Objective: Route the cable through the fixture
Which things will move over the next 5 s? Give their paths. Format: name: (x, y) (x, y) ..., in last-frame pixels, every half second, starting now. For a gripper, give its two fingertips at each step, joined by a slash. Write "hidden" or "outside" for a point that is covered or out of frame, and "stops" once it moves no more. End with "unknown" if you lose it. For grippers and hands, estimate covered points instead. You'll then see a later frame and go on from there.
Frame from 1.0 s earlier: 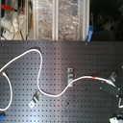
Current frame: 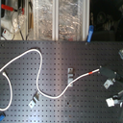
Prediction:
white cable with red marker: (54, 80) (53, 79) (53, 78) (54, 77) (54, 76) (55, 75) (54, 75) (54, 75) (54, 75) (54, 74) (53, 73)
robot gripper: (121, 85)/(120, 87) (120, 82)/(117, 83) (117, 74)/(115, 76) (119, 71)/(117, 73) (121, 69)/(120, 71) outside (118, 65)/(116, 66) (121, 63)/(119, 65) (121, 62)/(121, 64) (121, 57)/(121, 58) (113, 55)/(111, 56)

